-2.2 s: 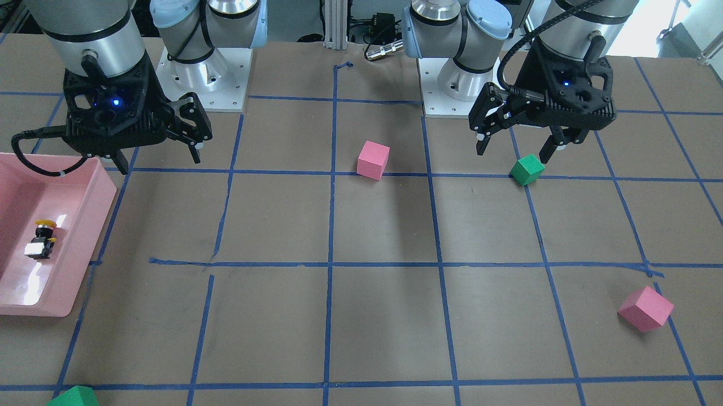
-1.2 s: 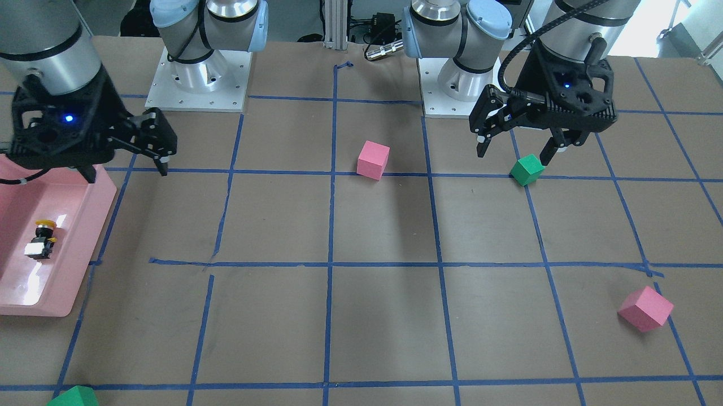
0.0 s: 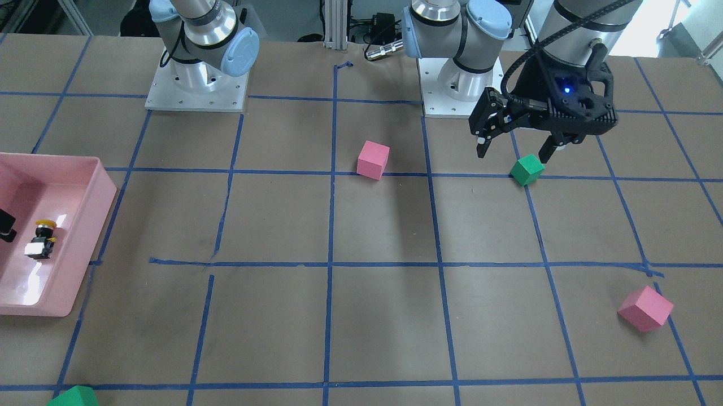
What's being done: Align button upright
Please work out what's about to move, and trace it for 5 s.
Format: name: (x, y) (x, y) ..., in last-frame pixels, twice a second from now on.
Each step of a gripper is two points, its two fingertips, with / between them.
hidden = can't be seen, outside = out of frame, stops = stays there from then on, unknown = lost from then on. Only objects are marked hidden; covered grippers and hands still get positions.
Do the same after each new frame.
robot's left gripper: (539, 159)/(482, 155) (555, 158)/(497, 158) (557, 159)/(498, 159) (559, 161)/(500, 161) (560, 160)/(500, 161) (560, 161)/(500, 162) (562, 159)/(502, 160) (562, 159)/(502, 159) (562, 158)/(502, 159) (553, 158)/(494, 157) (550, 158)/(491, 156)
robot's right gripper: (11, 238)/outside (29, 247)/outside (40, 253)/outside (47, 252)/(5, 249) (51, 249)/(10, 245) (56, 244)/(16, 240) (59, 240)/(19, 236) (58, 240)/(21, 236) (56, 238)/(18, 233) (55, 242)/(18, 237) (52, 250)/(15, 245)

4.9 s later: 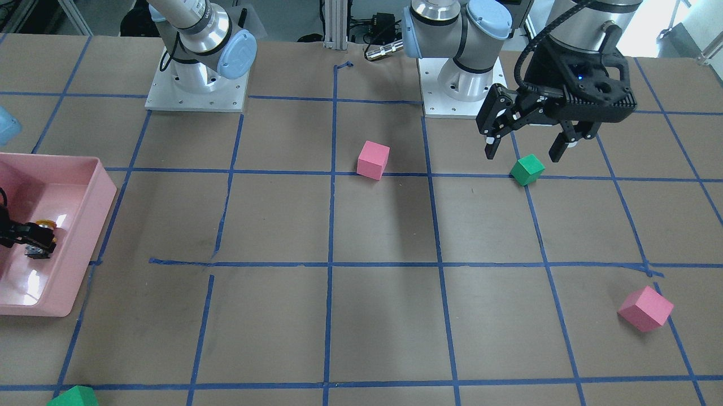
yellow-capped push button: (41, 240) (41, 240) (37, 237) (17, 221) (31, 222) (54, 231) hidden hidden hidden hidden hidden
robot's left gripper: (550, 158)/(491, 156) (549, 158)/(491, 156) (548, 160)/(490, 158) (548, 160)/(490, 158) (548, 160)/(490, 158) (546, 160)/(488, 157) (540, 161)/(482, 157) (529, 159)/(474, 154) (532, 151)/(476, 147) (537, 149)/(481, 146) (541, 144)/(484, 142)
robot's right gripper: (53, 248)/(16, 244) (53, 251)/(17, 246) (50, 246)/(32, 244) (25, 234)/(6, 233) (15, 221)/outside (103, 235)/(77, 239) (215, 250)/(191, 252) (312, 269)/(291, 270) (343, 269)/(325, 269) (348, 266)/(331, 266) (353, 262)/(335, 263)

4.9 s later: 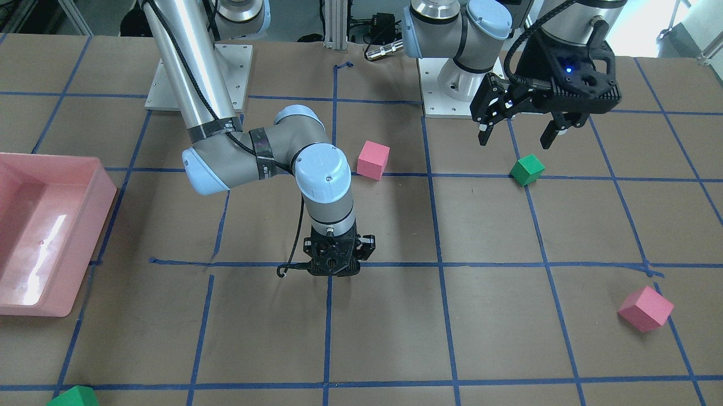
robot's left gripper: (541, 145)/(484, 143) (541, 144)/(484, 141) (540, 144)/(484, 141) (542, 143)/(485, 140) (538, 155)/(482, 153) (517, 182)/(464, 181) (473, 208)/(423, 207) (424, 216)/(379, 214) (411, 229)/(366, 227) (399, 238)/(359, 240) (374, 246)/(335, 247)
robot's right gripper: (353, 263)/(336, 263) (352, 262)/(334, 263) (353, 260)/(330, 260) (361, 256)/(323, 257) (332, 245)/(285, 245) (276, 213)/(223, 212) (237, 163)/(177, 164) (229, 159)/(167, 159) (217, 159)/(157, 160) (202, 159)/(140, 159) (198, 160)/(136, 160)

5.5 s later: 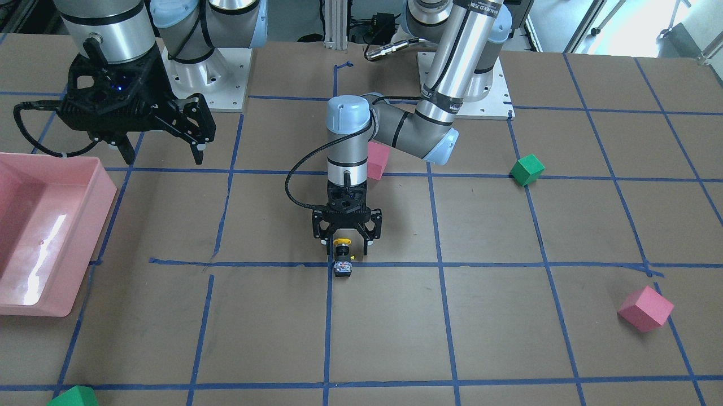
yellow-capped push button: (342, 257) (342, 257) (343, 256) (348, 252) (350, 248) (333, 245) (319, 243) (325, 249) stops
robot's left gripper: (364, 254)/(330, 254) (360, 256)/(330, 256) (351, 256)/(336, 256) (351, 252)/(336, 252) (357, 243)/(342, 247) (329, 227)/(319, 236) (316, 237)/(310, 250) (324, 244)/(319, 258) (325, 247)/(320, 261) (337, 239)/(323, 273) (367, 241)/(343, 270)

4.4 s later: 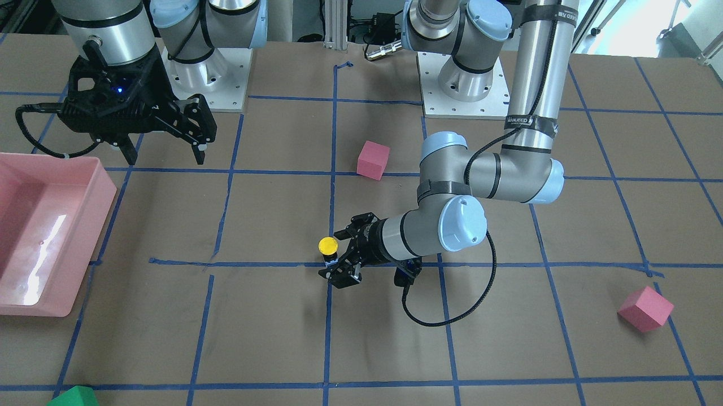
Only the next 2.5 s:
robot's left gripper: (334, 239)/(322, 272) (363, 242)/(341, 273) (407, 209)/(366, 223) (474, 174)/(421, 173) (512, 165)/(456, 165) (519, 159)/(462, 159)

